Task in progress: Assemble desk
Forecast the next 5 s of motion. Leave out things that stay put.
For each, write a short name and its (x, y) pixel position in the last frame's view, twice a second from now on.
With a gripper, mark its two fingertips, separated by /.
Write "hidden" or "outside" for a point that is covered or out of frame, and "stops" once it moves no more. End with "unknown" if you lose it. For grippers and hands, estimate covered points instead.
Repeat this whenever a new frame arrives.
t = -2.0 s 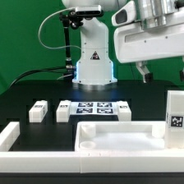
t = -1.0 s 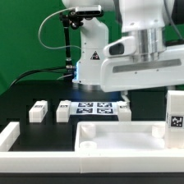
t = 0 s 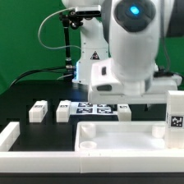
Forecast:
white desk leg with tags: (124, 111) (124, 111) (124, 111) (124, 111) (122, 106) (115, 96) (107, 86) (102, 81) (100, 85) (97, 85) (92, 94)
gripper: (118, 109)/(144, 109) (115, 114)/(140, 113) (113, 114)/(138, 114) (120, 114)/(131, 114) (120, 114)/(131, 114) (104, 90)/(116, 90) (104, 89)/(116, 88) (90, 76)/(104, 74) (89, 63)/(104, 62) (89, 62)/(105, 61) (84, 74)/(100, 73)

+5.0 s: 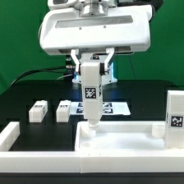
white desk leg with tags: (92, 94) (90, 105) (87, 112) (87, 115) stops
white desk top: (131, 138) (131, 138) (131, 138) (129, 137) (128, 137) (127, 137) (127, 137) (127, 137) (128, 137) stops
white desk leg with tags: (176, 120) (176, 120) (176, 120) (173, 118) stops
gripper: (84, 74)/(100, 73) (82, 84)/(98, 84) (79, 90)/(95, 90) (79, 96)/(95, 96) (79, 96)/(95, 97) (71, 95)/(104, 97) (70, 95)/(105, 97) (68, 99)/(103, 100) (69, 96)/(104, 96) (75, 97)/(98, 98) (81, 96)/(93, 99)

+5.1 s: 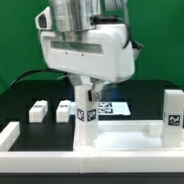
gripper: (82, 96)/(93, 99) (89, 97)/(89, 101) (92, 97)/(91, 104) (86, 99)/(109, 104) (76, 102)/(109, 102) (77, 102)/(100, 102) (82, 101)/(93, 104) (90, 101)/(87, 105) (92, 100)/(87, 107) (85, 101)/(104, 104) (79, 101)/(104, 101)

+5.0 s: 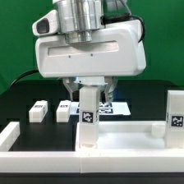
gripper: (79, 101)/(104, 101) (83, 101)/(94, 103) (87, 101)/(85, 105) (89, 100)/(93, 106) (84, 102)/(106, 105) (67, 107)/(101, 106) (77, 106)/(90, 107) (79, 105)/(80, 108) (84, 105)/(78, 111) (79, 106)/(95, 110) (80, 109)/(106, 110)

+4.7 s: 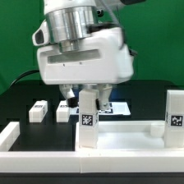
gripper: (76, 107)/(98, 109) (81, 110)/(101, 111) (89, 107)/(94, 111) (95, 108)/(91, 115) (84, 110)/(103, 115) (71, 104)/(105, 104) (78, 104)/(97, 104) (80, 103)/(89, 106) (85, 102)/(83, 107) (82, 102)/(94, 108) (77, 104)/(100, 107)

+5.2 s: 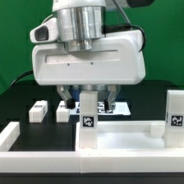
gripper: (73, 109)/(106, 110) (76, 112)/(101, 113) (81, 112)/(92, 114) (88, 110)/(87, 114) (90, 111)/(85, 115) (95, 103)/(85, 112) (105, 87)/(96, 92) (117, 83)/(113, 90) (120, 84)/(118, 91) (119, 95)/(119, 102) (125, 117)/(127, 125)

